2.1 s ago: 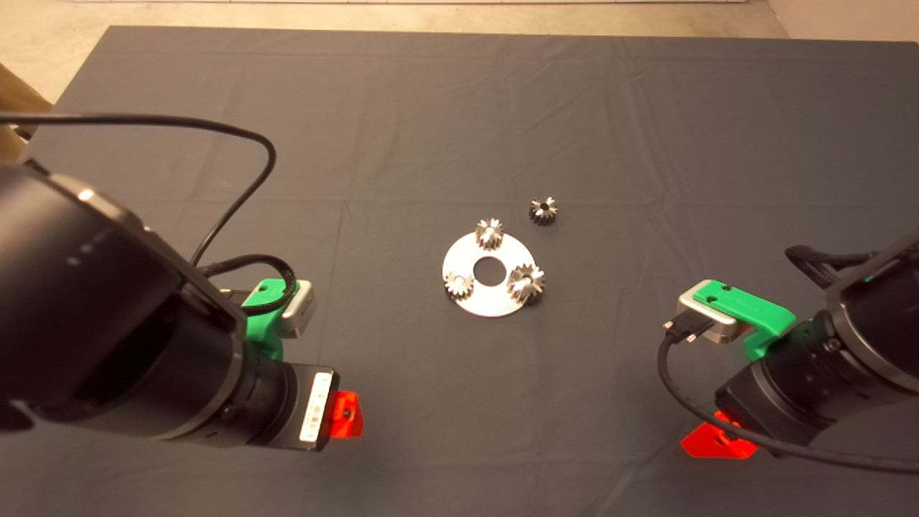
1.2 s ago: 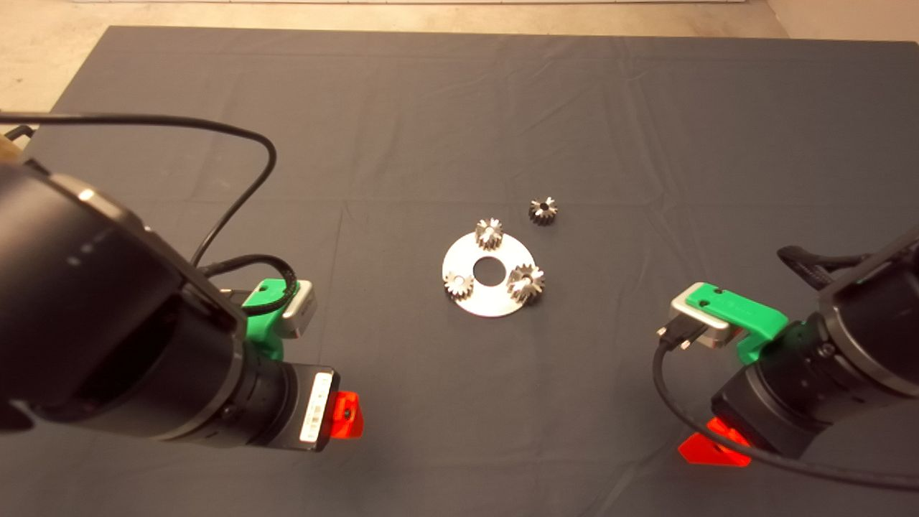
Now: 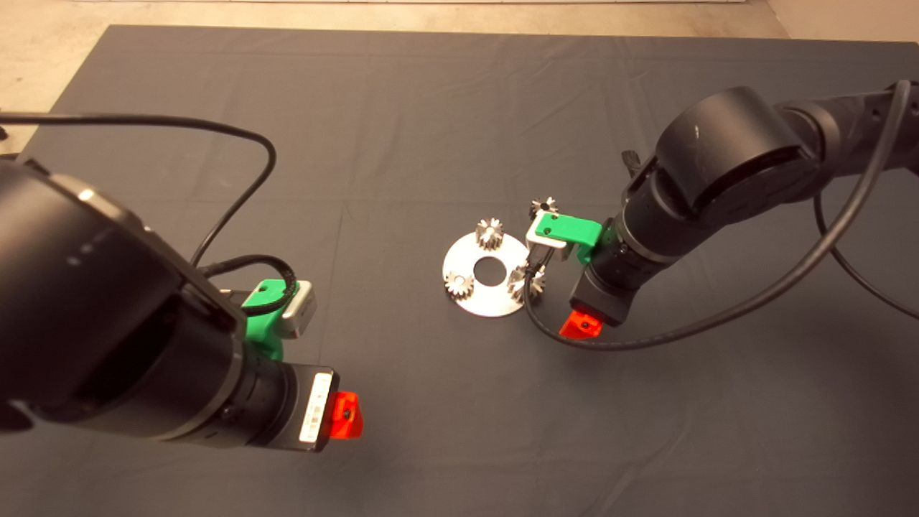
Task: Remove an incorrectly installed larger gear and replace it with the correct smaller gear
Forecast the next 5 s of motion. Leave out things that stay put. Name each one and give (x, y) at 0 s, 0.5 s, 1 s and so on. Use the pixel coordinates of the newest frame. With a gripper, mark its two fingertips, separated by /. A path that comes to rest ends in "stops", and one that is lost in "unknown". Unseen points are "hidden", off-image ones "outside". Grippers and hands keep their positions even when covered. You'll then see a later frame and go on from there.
robot's right gripper: (569, 337)/(595, 278) (553, 354)/(580, 297) (544, 337)/(576, 287) (517, 323)/(553, 275) (514, 316)/(551, 270) (514, 305)/(552, 263) (513, 304)/(550, 262) (504, 307)/(541, 265) (507, 311)/(538, 275) (512, 307)/(540, 275) (514, 305)/(539, 277)

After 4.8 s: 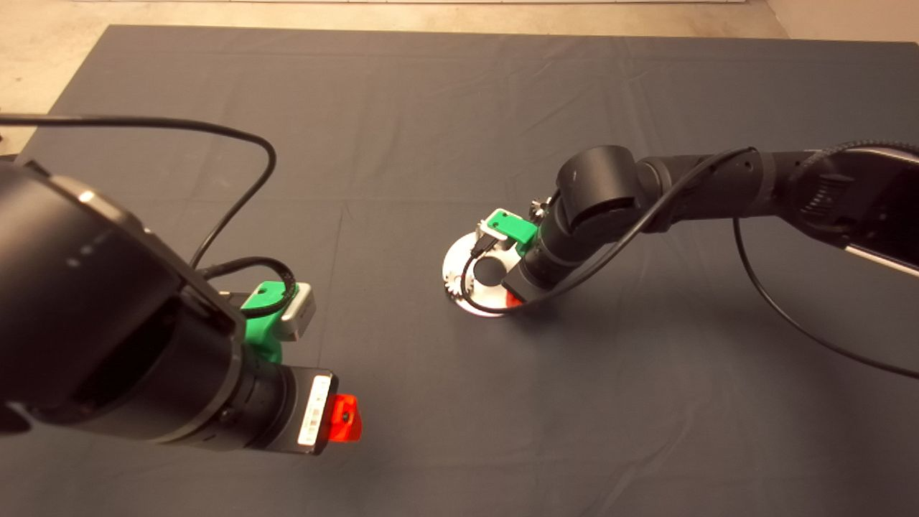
large metal gear: hidden hidden hidden hidden hidden hidden hidden hidden (592, 254) (630, 271) (632, 285)
robot's right gripper: (513, 306)/(539, 276) (515, 303)/(538, 278) (517, 301)/(536, 279) (517, 300)/(536, 279) (517, 300)/(536, 279) (517, 298)/(535, 278) (519, 267)/(539, 246) (519, 260)/(540, 239) (585, 268)/(607, 248) (620, 301)/(641, 282) (625, 306)/(647, 288)

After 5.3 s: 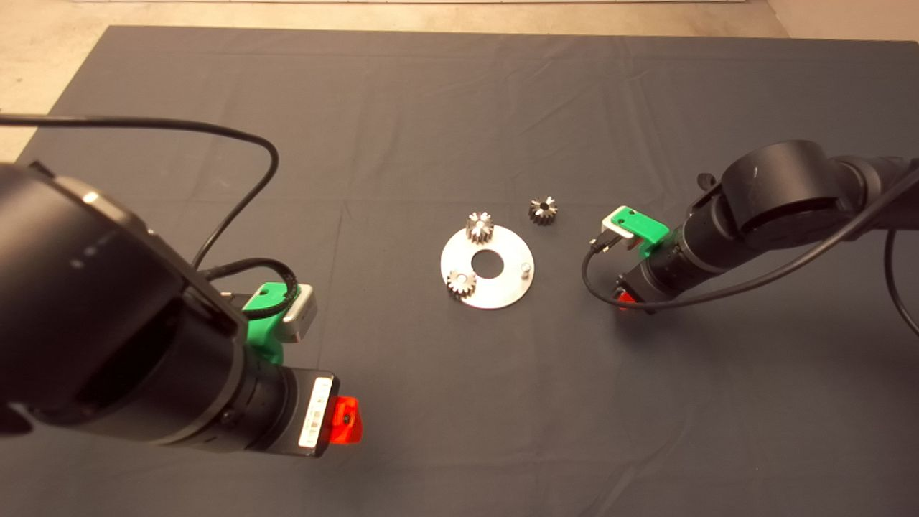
robot's right gripper: (624, 305)/(646, 287) (621, 307)/(643, 289) (621, 309)/(643, 291) (621, 309)/(643, 291) (619, 309)/(645, 288) (618, 286)/(650, 258) (598, 256)/(638, 228) (566, 255)/(608, 224) (554, 252)/(598, 222) (547, 237)/(593, 215) (543, 223)/(590, 203)

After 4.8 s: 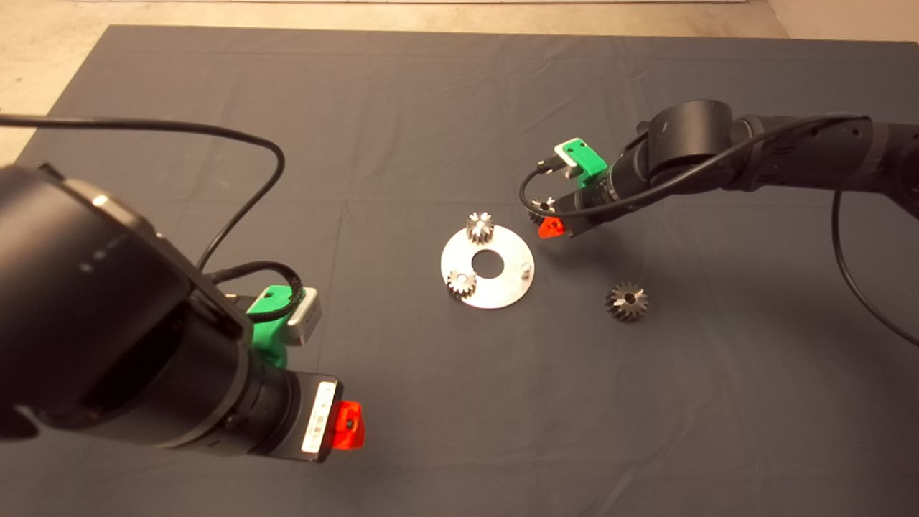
robot's right gripper: (546, 233)/(593, 212) (538, 218)/(585, 200) (535, 213)/(582, 196) (521, 213)/(568, 195) (523, 219)/(569, 202) (518, 220)/(562, 205) (520, 219)/(560, 205) (524, 218)/(559, 206) stops

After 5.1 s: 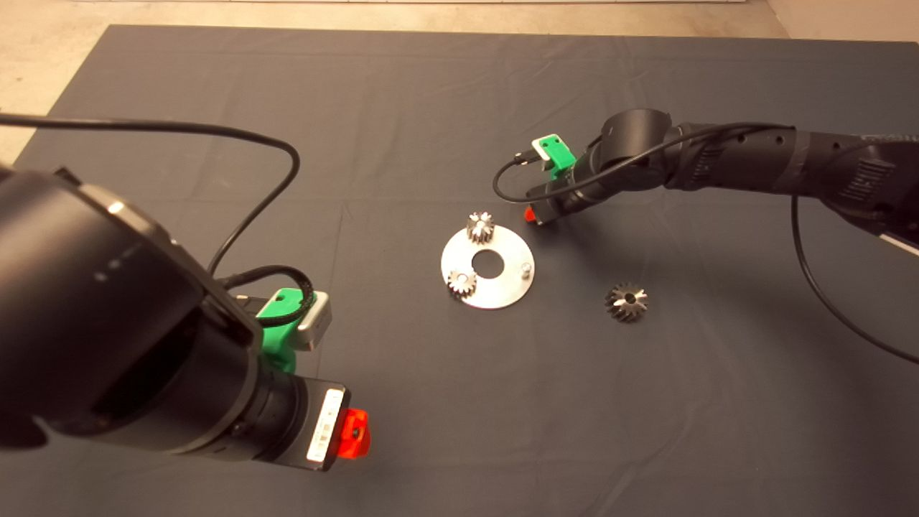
small metal gear: hidden hidden hidden hidden hidden hidden (595, 239) (587, 236) (583, 228) (568, 239) (549, 241)
robot's right gripper: (532, 217)/(562, 207) (535, 215)/(560, 207) (537, 214)/(558, 208) (538, 214)/(558, 208) (543, 220)/(562, 213) (565, 238)/(584, 228) (589, 244)/(607, 232) (574, 253)/(591, 240) (579, 239)/(597, 225) (558, 253)/(574, 237) (536, 255)/(553, 239)

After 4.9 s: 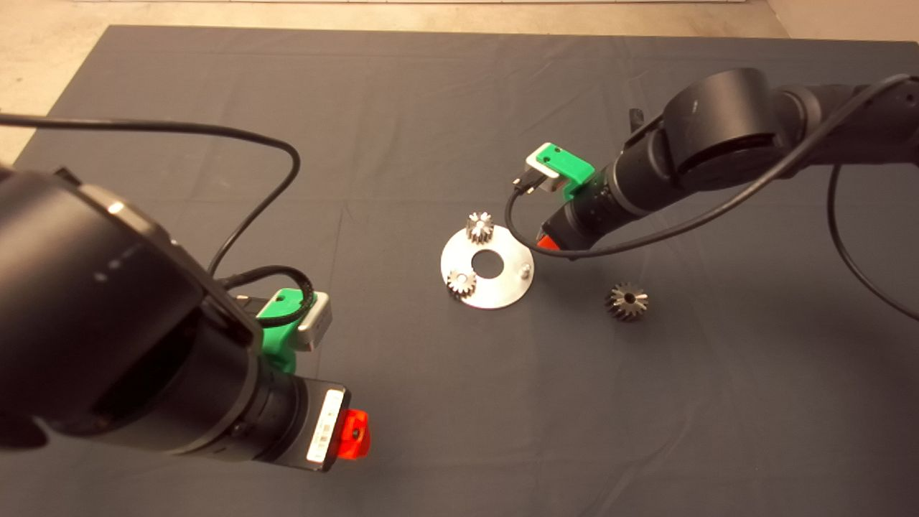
small metal gear: (551, 238) (533, 254) hidden hidden hidden hidden hidden hidden hidden hidden hidden
robot's right gripper: (541, 251)/(558, 235) (525, 262)/(541, 246) (514, 273)/(530, 257) (515, 262)/(531, 247) (518, 273)/(534, 258) (527, 268)/(544, 252) (526, 268)/(543, 252) (523, 269)/(539, 253) stops

